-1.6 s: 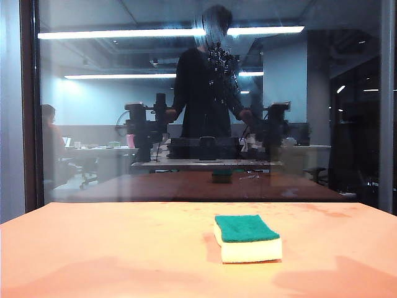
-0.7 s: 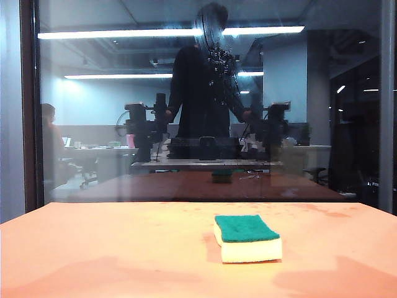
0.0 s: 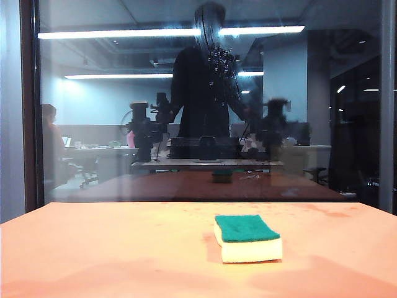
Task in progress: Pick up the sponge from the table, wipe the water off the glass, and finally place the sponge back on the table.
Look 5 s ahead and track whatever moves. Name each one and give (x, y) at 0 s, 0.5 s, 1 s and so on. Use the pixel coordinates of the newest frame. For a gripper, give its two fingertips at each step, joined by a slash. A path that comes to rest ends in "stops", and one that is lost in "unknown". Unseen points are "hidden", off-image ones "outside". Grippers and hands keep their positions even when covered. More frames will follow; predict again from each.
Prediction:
green and yellow sponge: (247, 239) (247, 239) (247, 239) (247, 239) (247, 239) (247, 239) (247, 239) (247, 239) (246, 238) (240, 227) (231, 184)
robot's right gripper: outside outside outside (330, 84)/(361, 111) (279, 162)/(310, 187) (239, 175)/(271, 201) (233, 207)/(267, 229) (230, 225)/(265, 246) (236, 232)/(246, 238) (236, 228)/(237, 229) (227, 175)/(228, 176)

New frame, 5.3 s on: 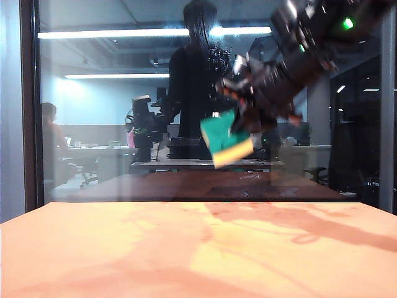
green and yellow sponge: (226, 138) (238, 87) (241, 48) (229, 51) (231, 89) (235, 86) (232, 46) (229, 76) (223, 62) (223, 37) (223, 76)
robot's right gripper: (223, 131)/(224, 132) (236, 80)/(237, 80) (241, 38)/(242, 38) (228, 44)/(229, 44) (230, 86)/(231, 86) (235, 76)/(236, 76) (232, 35)/(233, 36) (229, 69)/(229, 69) (219, 61)/(219, 62) (225, 22)/(226, 22) (222, 72)/(222, 72)

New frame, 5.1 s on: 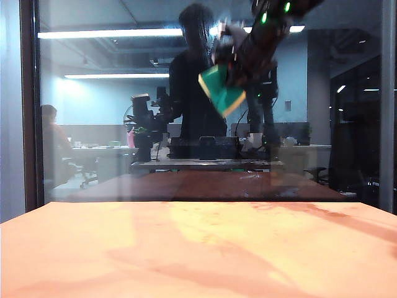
green and yellow sponge: (222, 89) (229, 80) (232, 29) (220, 80) (228, 88) (233, 71) (224, 77) (207, 82) (220, 45) (220, 67) (222, 76)
robot's right gripper: (221, 86)/(222, 86) (228, 71)/(229, 71) (232, 18)/(233, 18) (219, 89)/(220, 89) (225, 57)/(226, 57) (237, 31)/(238, 31) (232, 95)/(233, 95) (207, 73)/(208, 73) (223, 24)/(224, 23) (220, 45)/(221, 45) (220, 79)/(220, 79)

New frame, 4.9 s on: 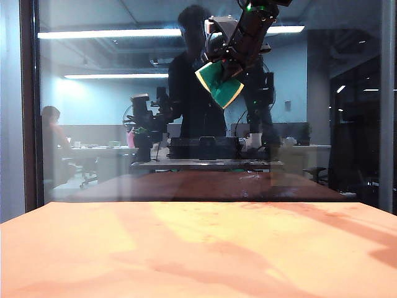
green and yellow sponge: (220, 83) (238, 42) (256, 1) hidden hidden hidden hidden (388, 0) (373, 65) (325, 115) (281, 169)
robot's right gripper: (219, 78)/(220, 78) (246, 37)/(247, 37) outside outside outside outside outside outside (376, 55)/(377, 56) (335, 108)/(336, 109) (277, 160)/(279, 161)

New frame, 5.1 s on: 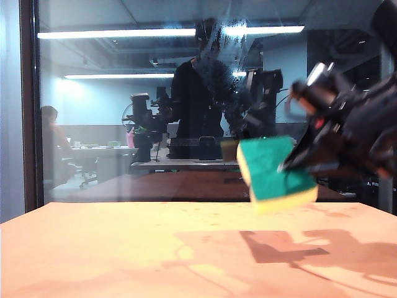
green and yellow sponge: (277, 175) (265, 207) (258, 244) stops
robot's right gripper: (275, 166)/(276, 167) (262, 200)/(264, 201) (250, 190)/(267, 206) (264, 159)/(265, 160) (325, 115)/(326, 116) (379, 71)/(380, 71) outside outside outside outside outside

